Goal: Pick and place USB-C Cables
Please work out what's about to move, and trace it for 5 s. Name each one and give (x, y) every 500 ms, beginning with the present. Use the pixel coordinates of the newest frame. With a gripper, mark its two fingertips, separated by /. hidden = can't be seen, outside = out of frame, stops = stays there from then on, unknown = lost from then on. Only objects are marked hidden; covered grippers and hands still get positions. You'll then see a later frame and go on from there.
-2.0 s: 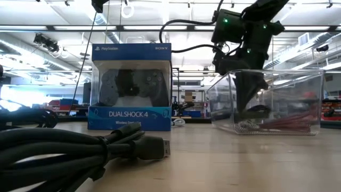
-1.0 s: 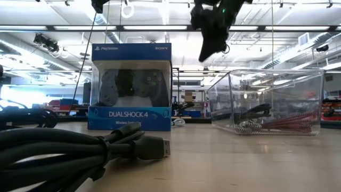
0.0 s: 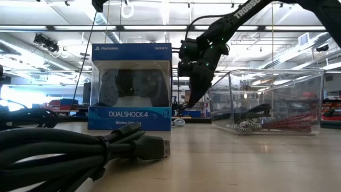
white bundled cable: (176, 123) (176, 123) (176, 123) (176, 123) (176, 123) (176, 123) (176, 120) (178, 105) (189, 76) (194, 52) (203, 47)
robot's right gripper: (189, 107)/(189, 107) (183, 107)/(183, 107) (180, 113)/(180, 113) (180, 117)/(180, 117) (179, 116)/(179, 116) (181, 124)/(180, 123) (182, 123)/(182, 123) (184, 109)/(184, 109) (202, 78)/(202, 78) (209, 54)/(209, 54) (213, 44)/(213, 44)

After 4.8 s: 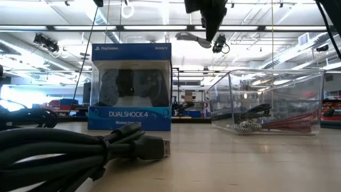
white bundled cable: (193, 39) (218, 58) (254, 75) (266, 90) (260, 113) (267, 118) stops
robot's left gripper: outside outside outside outside outside outside outside (121, 7)/outside (97, 13)/outside (50, 59)/(47, 43) (16, 108)/(9, 103)
robot's right gripper: (209, 43)/(209, 43) (237, 54)/(237, 54) (270, 74)/(270, 74) (287, 78)/(287, 78) (287, 76)/(287, 78) (283, 78)/(282, 81) (234, 43)/(234, 49) (184, 24)/(183, 25) (190, 38)/(187, 38) (192, 43)/(189, 43) (194, 44)/(191, 44)

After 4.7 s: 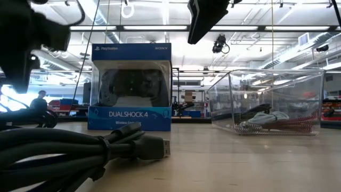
black coiled cable with red tie: (25, 118) (25, 118) (25, 118) (34, 89) (52, 22) hidden hidden hidden hidden hidden (175, 11)
robot's left gripper: (23, 91)/(19, 84) (3, 115)/outside (9, 131)/outside (20, 113)/(18, 113) (83, 2)/outside outside outside outside outside outside outside
robot's right gripper: (194, 44)/(191, 44) (194, 44)/(192, 44) (195, 45)/(193, 45) (200, 47)/(197, 47) (155, 10)/(157, 16) outside outside outside outside outside outside

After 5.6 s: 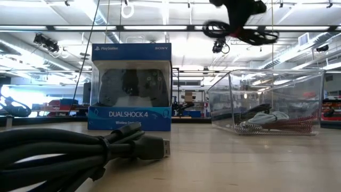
black coiled cable with red tie: (240, 33) (259, 70) (258, 74) (275, 103) (281, 111) stops
robot's right gripper: (233, 32)/(235, 33) (252, 70)/(254, 70) (248, 74)/(251, 74) (258, 92)/(267, 92) (233, 74)/(242, 76) outside/(188, 4) (166, 12)/(154, 22) (163, 49)/(145, 54) (163, 51)/(126, 54) (144, 81)/(94, 72) (148, 165)/(94, 128)

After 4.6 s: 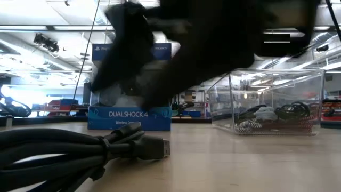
black bundled USB cable: (69, 157) (67, 156) (64, 156) hidden hidden hidden (245, 41) (257, 62) (271, 100) (274, 110) (273, 111)
robot's right gripper: (142, 96)/(92, 82) (139, 160)/(93, 125) (142, 157)/(122, 144) (123, 79)/(118, 76) outside outside (256, 33)/(261, 34) (256, 56)/(261, 56) (254, 68)/(265, 69) (246, 67)/(261, 70) (251, 65)/(260, 69)

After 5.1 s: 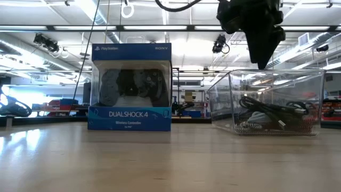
robot's left gripper: outside outside outside outside outside outside outside (93, 21)/(93, 21) (95, 33)/(95, 33) (95, 41)/(95, 41) (94, 42)/(94, 42)
robot's right gripper: (254, 64)/(262, 69) (250, 59)/(248, 65) (213, 13)/(212, 22) (219, 4)/(219, 5) (244, 21)/(243, 22) (262, 30)/(262, 30) (263, 18)/(263, 18) (269, 34)/(269, 35) (271, 46)/(271, 46) (267, 54)/(266, 54) (268, 53)/(268, 53)

